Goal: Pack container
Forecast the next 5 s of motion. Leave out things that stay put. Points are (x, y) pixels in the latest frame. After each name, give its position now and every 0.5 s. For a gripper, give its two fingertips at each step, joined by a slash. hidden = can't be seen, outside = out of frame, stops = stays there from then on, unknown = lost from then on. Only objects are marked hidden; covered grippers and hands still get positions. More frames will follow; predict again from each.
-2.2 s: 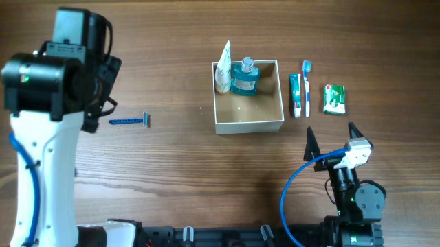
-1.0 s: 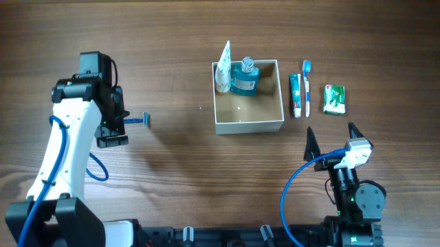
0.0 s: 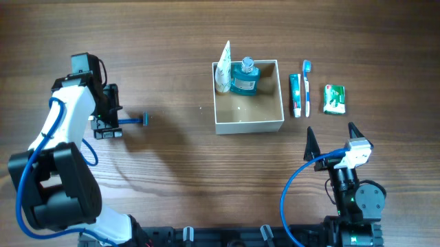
blue razor: (131, 121) (131, 121) (131, 121) (131, 121) (131, 121) (132, 123) (133, 125) (129, 117) (157, 47) (238, 73) (241, 89)
robot's left gripper: (116, 134)/(115, 104) (122, 139)/(122, 110) (124, 141)/(124, 112) (125, 141)/(125, 112) (126, 142)/(126, 113) (127, 137)/(127, 118) (127, 129)/(127, 126) (125, 118)/(125, 117) (153, 39)/(153, 39) (233, 60)/(234, 59) (235, 78)/(237, 77)

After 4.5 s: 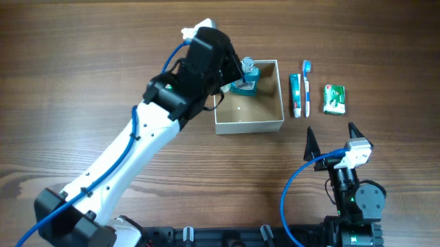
blue razor: (238, 73) (241, 89) (236, 108) (234, 112) stops
robot's left gripper: (233, 60)/(234, 59) (235, 78)/(237, 77) (233, 83)/(241, 80) (233, 64)/(258, 58) (148, 92)/(186, 85) (100, 122)/(139, 103) (93, 117)/(125, 95) stops
robot's right gripper: (311, 128)/(348, 123) (311, 128)/(348, 123) (311, 128)/(348, 123) (311, 128)/(348, 123) (311, 128)/(348, 123) (311, 128)/(348, 123) (311, 128)/(348, 123) (311, 128)/(348, 123) (311, 128)/(348, 123) (316, 124)/(353, 118) (340, 90)/(387, 86)

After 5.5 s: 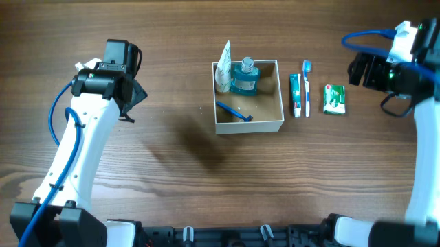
green and white soap packet: (334, 99) (334, 99) (334, 99) (334, 99) (334, 99) (334, 99) (334, 99) (337, 100) (326, 88) (291, 74) (269, 96)
robot's right gripper: (350, 68)/(389, 76) (339, 81)/(371, 90) (323, 89)/(354, 93) (319, 102)/(349, 105) (321, 99)/(351, 100) (321, 99)/(351, 100) (323, 101)/(348, 102) (330, 101)/(341, 102) (330, 75)/(342, 78) (281, 74)/(293, 77) (262, 91)/(275, 95)

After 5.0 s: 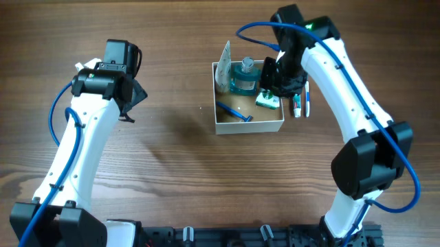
green and white soap packet: (269, 96) (260, 105) (256, 106) stops
blue and white toothbrush: (307, 87) (307, 87) (307, 87) (307, 87) (307, 87) (307, 87) (307, 87) (307, 87) (310, 89) (312, 89) (298, 77)
robot's right gripper: (262, 91)/(275, 95) (259, 89)/(276, 96) (272, 82)/(295, 92) (310, 70)/(340, 73) (303, 90)/(331, 89) (306, 88)/(334, 85) (304, 97)/(332, 94) (303, 95)/(328, 92) (311, 94)/(316, 94) (319, 91)/(319, 91) (301, 70)/(301, 70)

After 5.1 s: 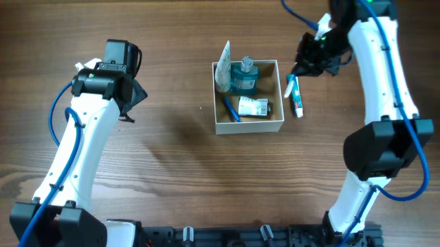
blue and white toothbrush: (296, 74) (280, 84) (277, 92) (276, 97) (276, 97) (275, 97) (275, 97) (273, 97) (267, 98) (262, 98) (258, 97)
robot's right gripper: (294, 73)/(294, 74) (272, 81)/(273, 81) (266, 76)/(277, 83) (311, 68)/(314, 70) (292, 65)/(313, 76) (275, 82)/(297, 93) (277, 81)/(288, 86) (279, 79)/(285, 81) (274, 80)/(279, 83) (268, 79)/(279, 84) (261, 80)/(279, 85)

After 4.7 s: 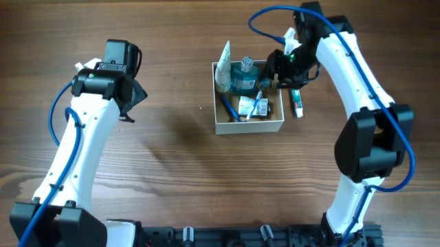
blue razor: (232, 110) (232, 110) (232, 110) (232, 110) (232, 110) (232, 110) (232, 110) (232, 110) (230, 110) (224, 109) (218, 107)
green and white soap packet: (254, 107) (254, 107) (254, 107) (254, 107) (254, 107) (254, 107) (254, 107) (254, 107) (253, 107) (247, 108) (240, 109)
blue and white toothbrush: (258, 98) (258, 97) (258, 97) (258, 97) (258, 97) (258, 97) (258, 97) (258, 97) (257, 97) (251, 99) (246, 100)
teal toothpaste tube: (296, 95) (296, 95) (296, 95) (296, 95) (296, 95) (296, 95) (296, 95) (296, 95) (295, 96) (291, 101) (287, 107)
white cardboard box: (248, 97) (248, 97) (248, 97) (248, 97) (248, 97) (248, 97) (248, 97) (248, 97) (247, 97) (240, 98) (233, 99)
teal mouthwash bottle: (245, 78) (245, 78) (245, 78) (245, 78) (245, 78) (245, 78) (245, 78) (245, 78) (244, 78) (239, 78) (235, 79)
white leaf-patterned tube: (223, 69) (223, 69) (223, 69) (223, 69) (223, 69) (223, 69) (223, 69) (223, 69) (223, 69) (218, 68) (214, 66)
robot's right gripper: (260, 80)/(276, 86) (274, 70)/(298, 78) (296, 75)/(330, 76) (293, 97)/(325, 94) (288, 95)/(318, 91) (285, 89)/(315, 89) (286, 92)/(316, 93) (286, 93)/(315, 94) (289, 92)/(317, 94) (299, 92)/(325, 96) (297, 99)/(316, 111)

